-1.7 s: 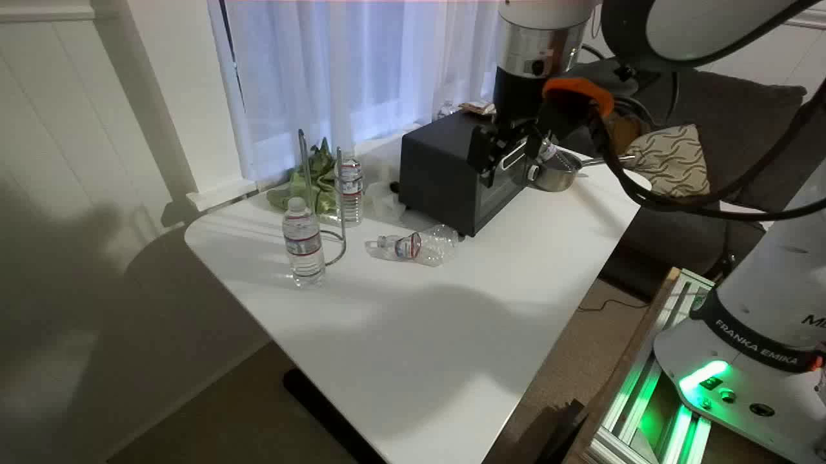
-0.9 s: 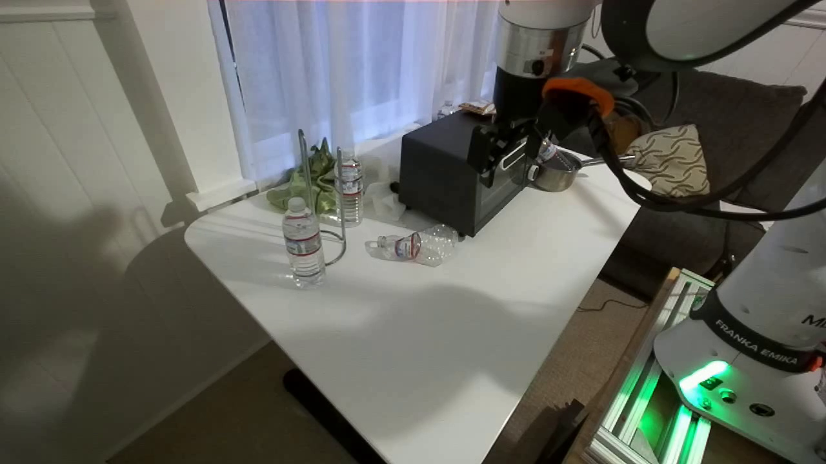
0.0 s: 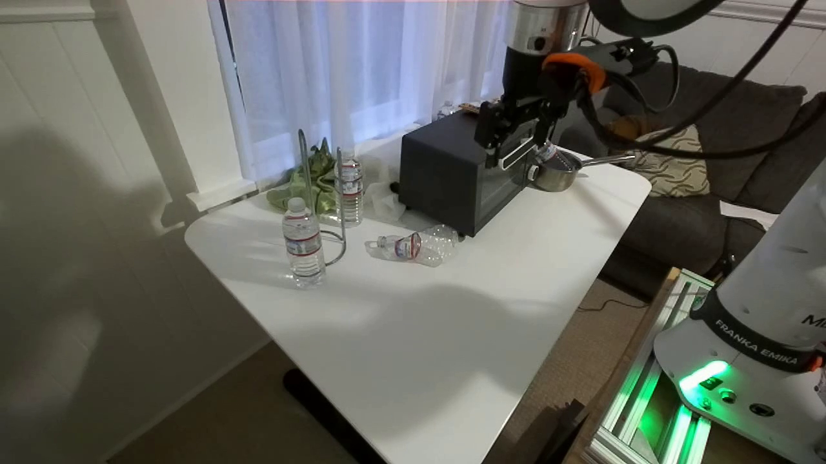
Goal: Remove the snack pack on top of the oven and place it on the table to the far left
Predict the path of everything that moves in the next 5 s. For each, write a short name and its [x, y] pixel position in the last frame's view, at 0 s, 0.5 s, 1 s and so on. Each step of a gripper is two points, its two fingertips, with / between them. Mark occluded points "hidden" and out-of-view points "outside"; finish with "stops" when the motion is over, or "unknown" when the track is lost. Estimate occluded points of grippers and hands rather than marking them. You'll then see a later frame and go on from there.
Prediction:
gripper: [536, 143]/[493, 161] [540, 107]/[500, 119] [524, 98]/[487, 109] [522, 90]/[490, 109] [523, 90]/[491, 109] [519, 86]/[490, 109] [510, 91]/[485, 117] [506, 95]/[485, 123] [507, 93]/[487, 122] [508, 97]/[494, 119] [494, 108]/[490, 114]

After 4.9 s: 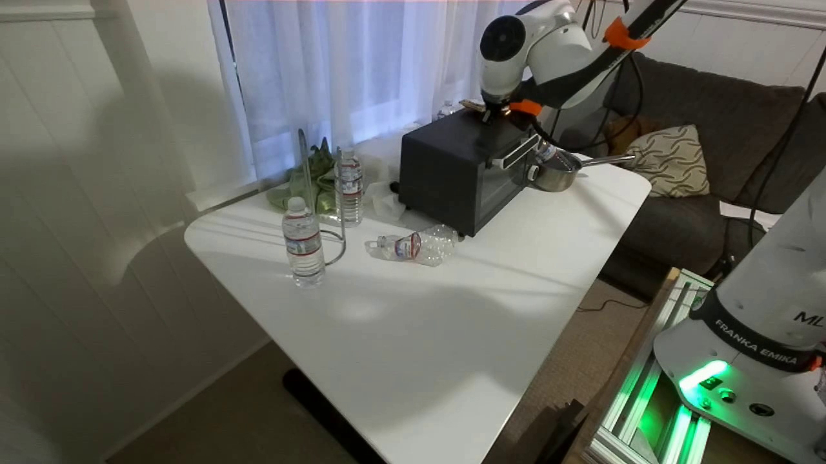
orange snack pack: [492, 108] [484, 100] [474, 94] [447, 102] [419, 111] [410, 155] [401, 198] [395, 238] [398, 248] [398, 237] [395, 247]
gripper: [498, 105]/[492, 116] [489, 109]/[489, 110] [482, 79]/[482, 80] [470, 66]/[469, 67] [446, 94]/[445, 95] [430, 120]/[430, 121] [429, 128]/[429, 128] [419, 225]/[419, 225] [420, 217]/[421, 217] [422, 210]/[422, 211] [424, 223]/[424, 224]

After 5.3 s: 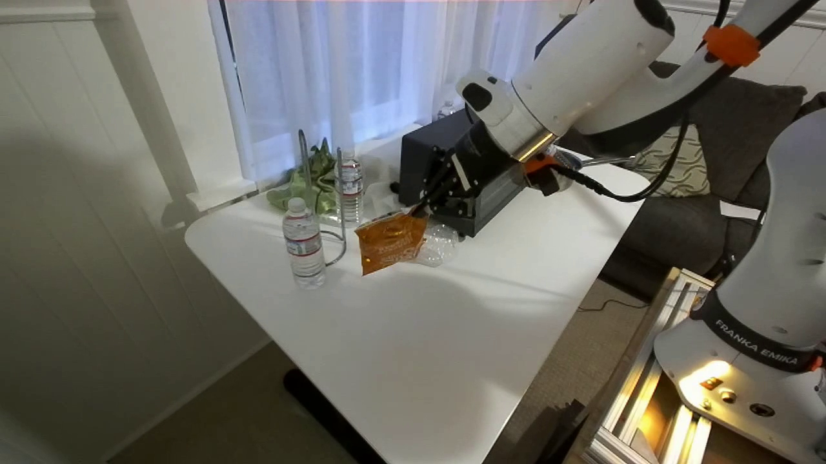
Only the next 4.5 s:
orange snack pack: [390, 242] [385, 239] [385, 249] [379, 257] [371, 261] [373, 274] [379, 284] [384, 291] stops
gripper: [415, 214]/[415, 215] [409, 212]/[410, 213] [409, 222]/[409, 223] [399, 230]/[399, 231] [389, 236]/[390, 237] [394, 262]/[395, 263] [404, 285]/[405, 289] [402, 285]/[413, 312] [438, 262]/[449, 297] [455, 260]/[463, 293]

